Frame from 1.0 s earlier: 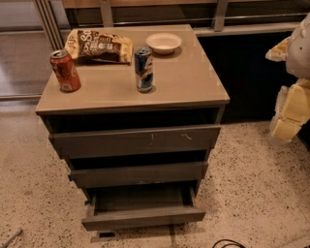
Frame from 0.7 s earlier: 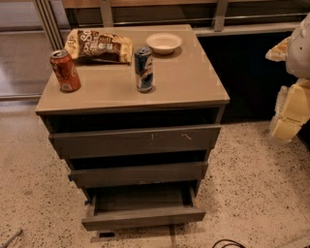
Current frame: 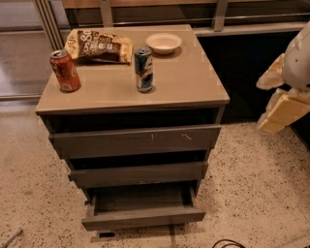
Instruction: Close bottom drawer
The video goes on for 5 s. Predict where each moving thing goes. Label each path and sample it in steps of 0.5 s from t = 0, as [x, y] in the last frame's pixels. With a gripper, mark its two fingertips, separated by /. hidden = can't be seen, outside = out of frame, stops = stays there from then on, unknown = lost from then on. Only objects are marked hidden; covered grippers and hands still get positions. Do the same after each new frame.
robot gripper with yellow fingers: [257, 86]/[259, 129] [236, 131]/[236, 146] [220, 155]/[221, 161] [219, 161]/[220, 167] [213, 173]/[213, 178] [204, 187]/[205, 192] [195, 201]/[196, 207] [192, 203]/[192, 208] [185, 202]/[186, 206] [182, 206]/[183, 211] [179, 210]/[180, 215]

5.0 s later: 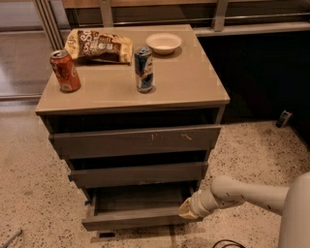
dark gray wooden drawer: [144, 207] [144, 207] [144, 207] [144, 207] [144, 207] [144, 206] [143, 202] [143, 198] [142, 194] [142, 192] [142, 191]
robot gripper with yellow fingers: [179, 210]/[180, 215] [171, 217]/[172, 221] [165, 224]/[167, 229] [166, 222]/[167, 227] [167, 220]/[168, 225] [167, 217]/[168, 222] [167, 212]/[167, 217] [166, 206]/[166, 210] [164, 201]/[164, 204] [162, 198]/[162, 202] [160, 202]/[161, 206]

